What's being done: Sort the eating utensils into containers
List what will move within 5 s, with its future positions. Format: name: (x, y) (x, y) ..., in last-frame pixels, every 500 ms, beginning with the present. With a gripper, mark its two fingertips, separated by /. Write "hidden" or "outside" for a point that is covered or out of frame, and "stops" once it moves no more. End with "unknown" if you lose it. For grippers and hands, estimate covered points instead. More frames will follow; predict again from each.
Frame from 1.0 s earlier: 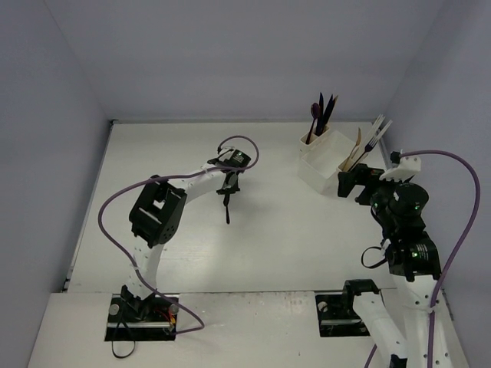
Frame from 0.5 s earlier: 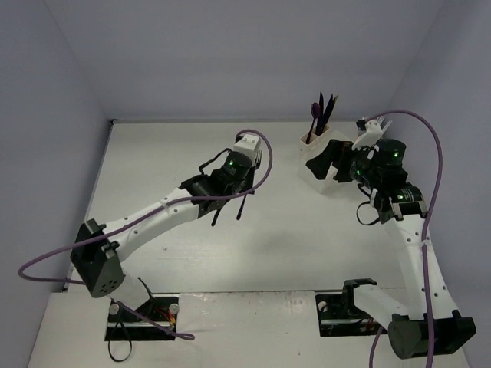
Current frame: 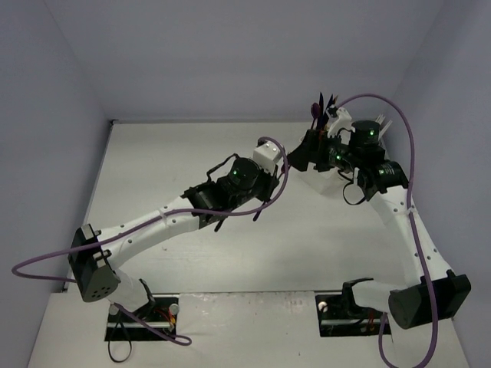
dark purple metallic fork: (272, 189) (278, 182) (303, 167) (343, 155) (362, 140) (358, 140) (364, 137) (359, 144) (353, 151) stops
robot's left gripper: (277, 180)/(277, 180) (285, 176)/(285, 176) (266, 172)/(286, 182) (184, 183)/(212, 187) (151, 199)/(180, 200) (150, 198)/(179, 200) (151, 196)/(180, 198) (151, 196)/(180, 197) (152, 195)/(181, 197) (147, 195)/(176, 196) (129, 198)/(160, 197)
robot's right gripper: (286, 159)/(303, 157) (291, 159)/(292, 159) (304, 153)/(304, 153) (360, 128)/(360, 128) (372, 122)/(372, 122) (368, 128)/(368, 128) (379, 118)/(379, 118) (368, 134)/(368, 134) (350, 140)/(375, 140) (385, 125)/(422, 133) (396, 173)/(434, 186)

